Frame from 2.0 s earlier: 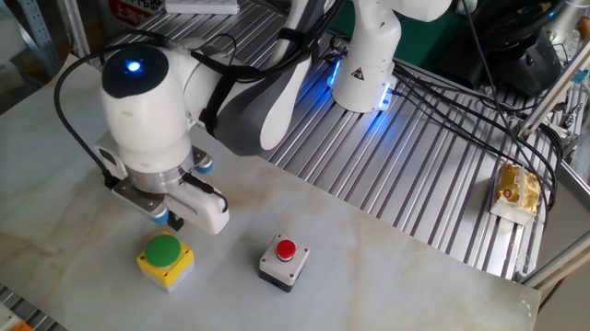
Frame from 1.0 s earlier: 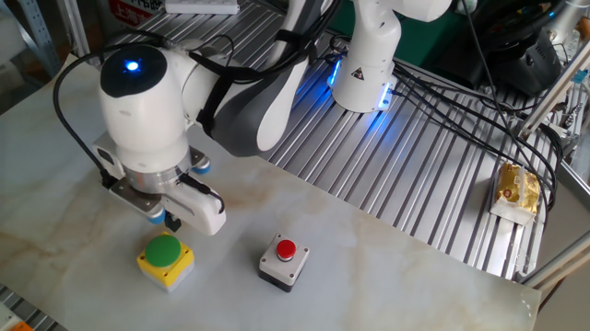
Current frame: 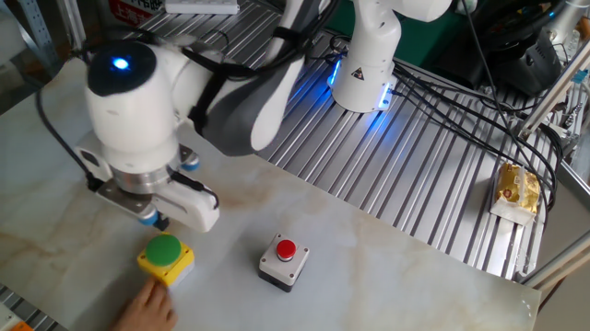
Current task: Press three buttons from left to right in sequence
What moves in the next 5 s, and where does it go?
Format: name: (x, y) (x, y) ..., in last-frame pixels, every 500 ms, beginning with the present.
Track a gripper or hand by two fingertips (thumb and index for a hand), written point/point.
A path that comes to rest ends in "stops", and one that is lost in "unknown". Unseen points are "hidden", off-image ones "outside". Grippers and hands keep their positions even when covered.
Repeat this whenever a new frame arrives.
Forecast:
yellow box with green button: (166, 261) (178, 248) stops
human hand: (132, 302)/(151, 279) (118, 329)/(130, 321) outside outside outside outside outside outside outside outside outside
gripper: (164, 226)/(164, 226) (150, 228)/(150, 228) (151, 227)/(151, 227) (160, 224)/(160, 224) (170, 226)/(170, 226) (171, 229)/(171, 229) (174, 233)/(174, 233) (174, 232)/(174, 232) (174, 233)/(174, 233) (176, 235)/(176, 235) (176, 238)/(176, 238)

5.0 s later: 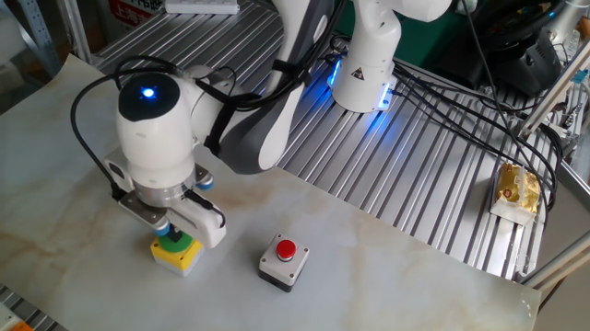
gripper: (176, 238)/(176, 238) (175, 241)/(175, 241) (179, 234)/(179, 234) (192, 225)/(192, 225) (203, 223)/(203, 223) (211, 222)/(211, 222) (232, 217)/(232, 217) (239, 217)/(239, 217) (251, 222)/(251, 222) (262, 227)/(262, 227) (270, 230)/(270, 230)

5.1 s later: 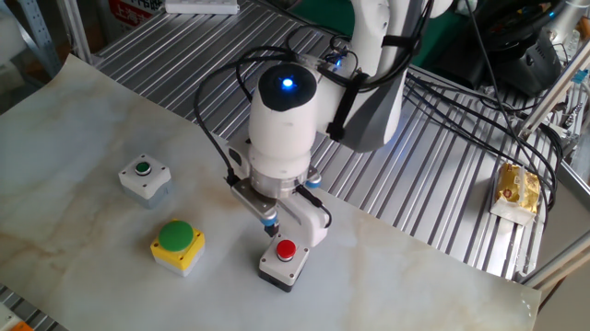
gripper: (271, 231)/(271, 231) (275, 236)/(275, 236) (283, 241)/(283, 241) (285, 243)/(285, 243) (286, 245)/(286, 245) (286, 246)/(286, 246) (284, 250)/(284, 250) (282, 254)/(282, 254) (285, 247)/(285, 247) (282, 230)/(282, 230) (257, 218)/(257, 218)

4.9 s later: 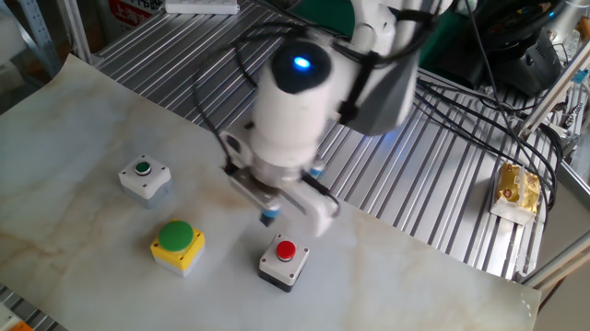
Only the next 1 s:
gripper: (260, 219)/(260, 219) (249, 215)/(249, 215) (217, 202)/(217, 202)

